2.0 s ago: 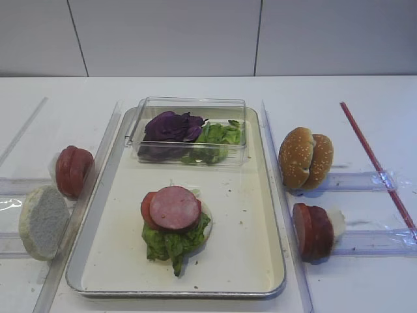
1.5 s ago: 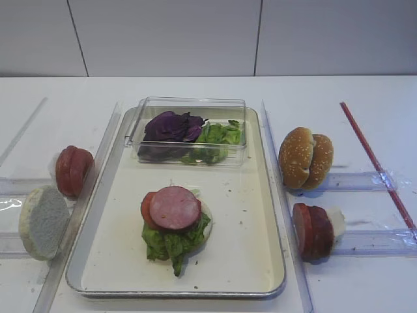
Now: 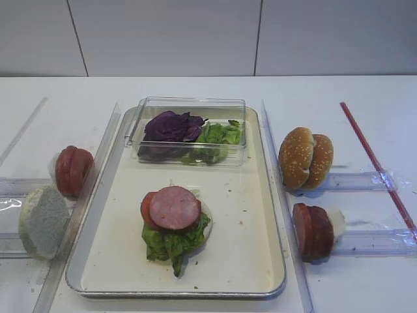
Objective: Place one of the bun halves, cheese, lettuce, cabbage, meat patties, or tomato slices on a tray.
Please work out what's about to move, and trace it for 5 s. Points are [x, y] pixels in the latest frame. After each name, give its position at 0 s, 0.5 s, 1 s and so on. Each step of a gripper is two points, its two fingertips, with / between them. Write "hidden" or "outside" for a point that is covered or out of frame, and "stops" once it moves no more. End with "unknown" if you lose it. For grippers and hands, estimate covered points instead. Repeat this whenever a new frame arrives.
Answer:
purple cabbage leaf: [167, 130] [167, 130] [167, 130] [167, 130] [167, 130] [167, 130] [164, 130] [163, 117] [162, 104] [153, 85] [154, 133]
robot's left gripper: outside outside [31, 61]/[56, 64] [122, 82]/[149, 87] [148, 107]/[176, 111] [152, 127]/[178, 132] [161, 137]/[180, 140] [165, 128]/[171, 129] [166, 105]/[172, 106] [149, 79]/[156, 79] [109, 113]/[117, 114]

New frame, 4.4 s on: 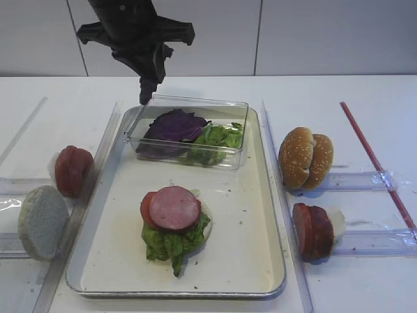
purple cabbage leaf: [152, 76] [154, 123] [156, 170] [157, 198] [159, 202] [161, 205] [168, 209] [183, 212] [199, 215] [210, 221] [219, 232]
robot's left gripper: [157, 79]/[164, 79] [114, 100]/[122, 100] [140, 156]/[148, 157] [163, 205]/[170, 208] [166, 193]/[173, 196] [167, 194]/[175, 197] [165, 203]/[178, 209] [160, 199]/[186, 209] [168, 178]/[200, 189] [162, 175]/[193, 187] [143, 152]/[175, 160]

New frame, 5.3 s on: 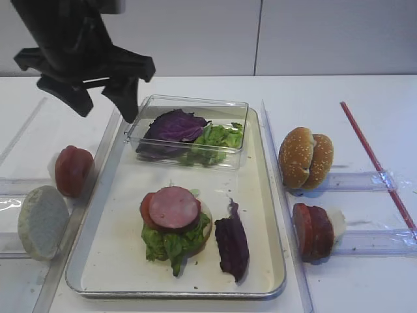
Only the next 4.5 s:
purple cabbage leaf: [233, 243] [246, 239] [251, 238] stops
robot's left gripper: [97, 114]/[130, 118] [4, 105]/[41, 107] outside/[4, 106] outside outside outside stops

